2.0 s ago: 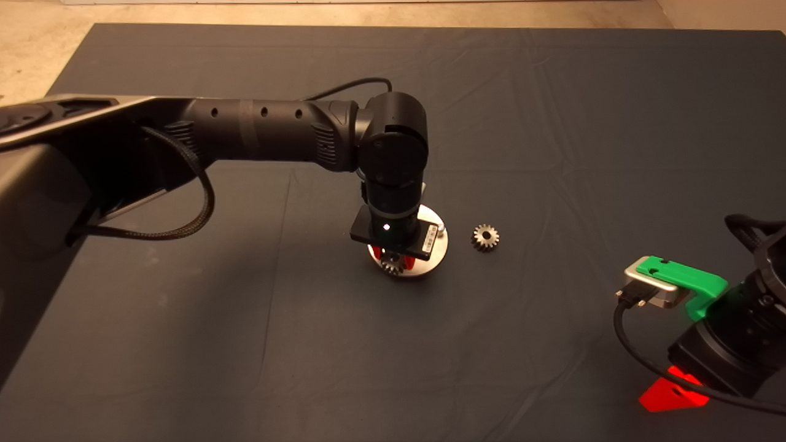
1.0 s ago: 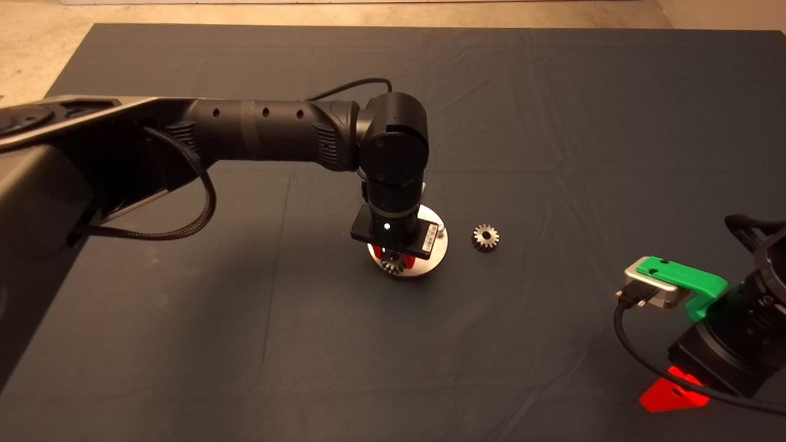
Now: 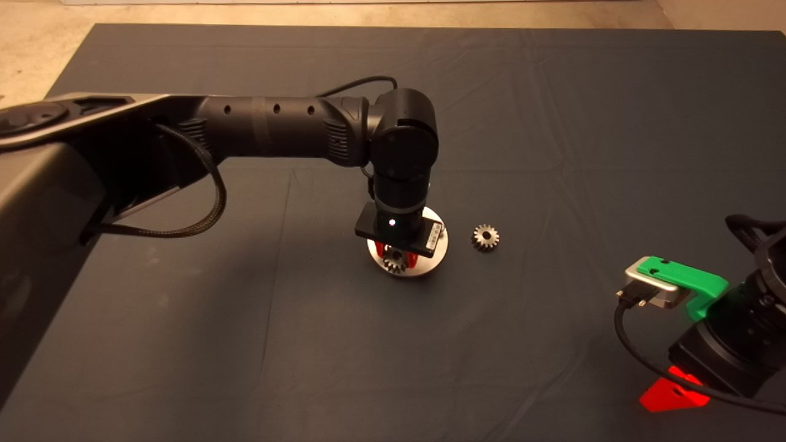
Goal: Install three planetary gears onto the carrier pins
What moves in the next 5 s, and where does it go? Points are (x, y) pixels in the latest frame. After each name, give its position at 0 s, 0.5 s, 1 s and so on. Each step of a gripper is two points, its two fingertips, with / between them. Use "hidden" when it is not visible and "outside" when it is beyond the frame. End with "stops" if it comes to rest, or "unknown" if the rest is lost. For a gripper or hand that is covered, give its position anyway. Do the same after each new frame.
robot's left gripper: (390, 258)/(409, 263) (390, 258)/(409, 263) (390, 258)/(409, 263) (390, 257)/(408, 263) (389, 256)/(408, 262) (389, 256)/(408, 261) (389, 256)/(408, 261) (389, 255)/(408, 260) (389, 255)/(407, 260) (387, 253)/(410, 259) (372, 225)/(402, 234)

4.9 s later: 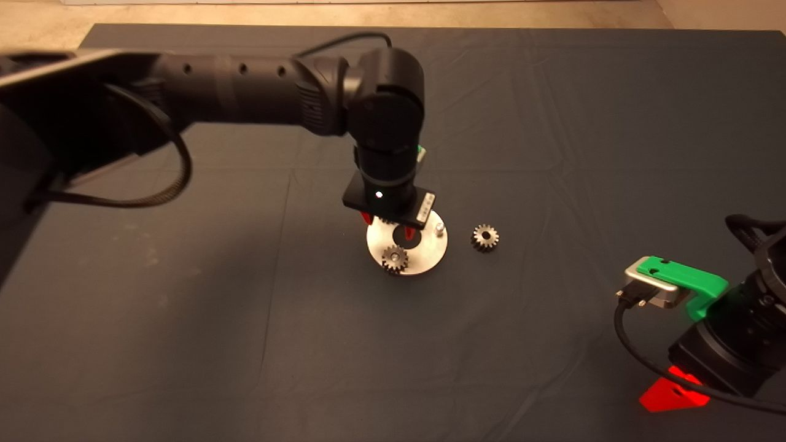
robot's left gripper: (377, 229)/(407, 237) (307, 263)/(348, 270) (276, 323)/(327, 330) (257, 360)/(311, 368) (252, 364)/(308, 372) (251, 369)/(306, 377) (249, 371)/(305, 380) (246, 377)/(302, 387) (242, 384)/(299, 394) (241, 385)/(298, 395) (234, 383)/(291, 391)
robot's right gripper: (652, 404)/(697, 358) (625, 336)/(661, 297) (590, 286)/(603, 243) (577, 264)/(571, 218) (551, 277)/(545, 230) (525, 271)/(533, 225) (509, 277)/(523, 231) (502, 269)/(521, 226) (494, 259)/(516, 220) (483, 255)/(506, 216) (476, 255)/(500, 219)

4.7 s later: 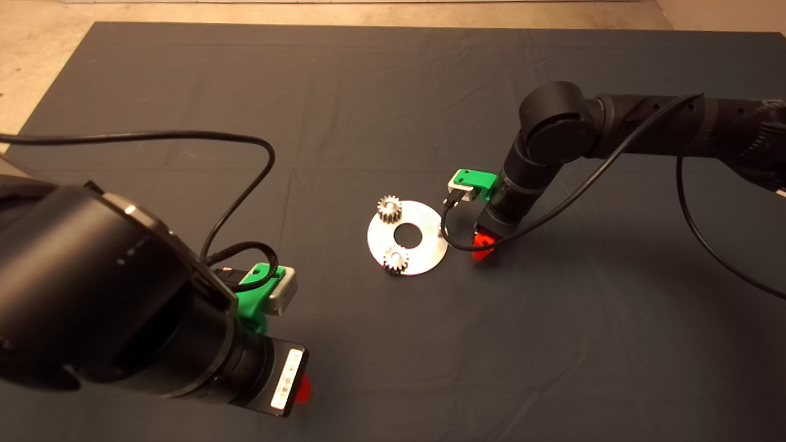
robot's left gripper: (241, 385)/(298, 395) (225, 382)/(283, 388) (220, 385)/(278, 390) stops
robot's right gripper: (479, 255)/(503, 218) (476, 256)/(498, 221) (477, 259)/(496, 229) (478, 263)/(494, 236) (480, 260)/(494, 237) (480, 254)/(492, 235) (480, 252)/(491, 236) (481, 251)/(490, 236) (471, 250)/(481, 235) (460, 221)/(470, 204) (440, 226)/(450, 209)

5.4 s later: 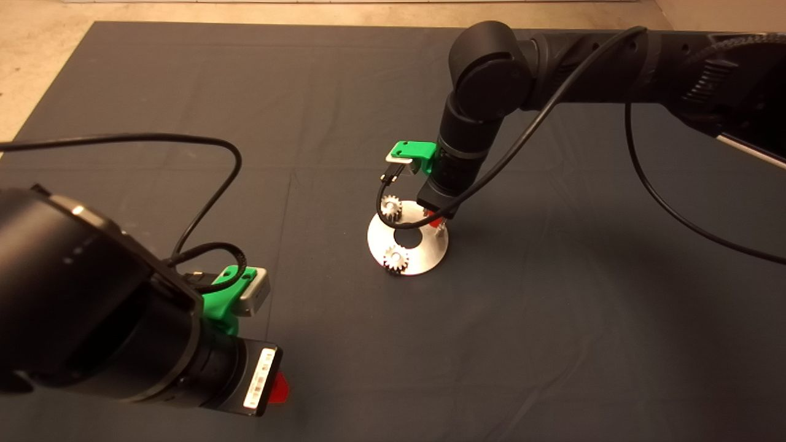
robot's right gripper: (435, 224)/(445, 208) (434, 234)/(443, 217) (435, 235)/(443, 218) (435, 230)/(443, 212) (436, 232)/(443, 214) (441, 232)/(448, 215) (441, 232)/(448, 215) (442, 236)/(449, 219) stops

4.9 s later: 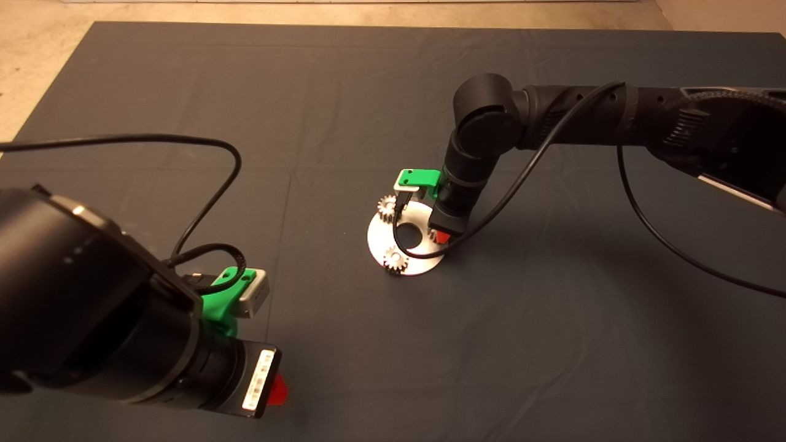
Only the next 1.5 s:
robot's left gripper: (216, 392)/(274, 398) (213, 392)/(275, 398) (197, 392)/(270, 396) (168, 388)/(249, 397)
robot's right gripper: (441, 239)/(449, 219) (466, 260)/(470, 230) (586, 262)/(608, 237) (679, 377)/(723, 353)

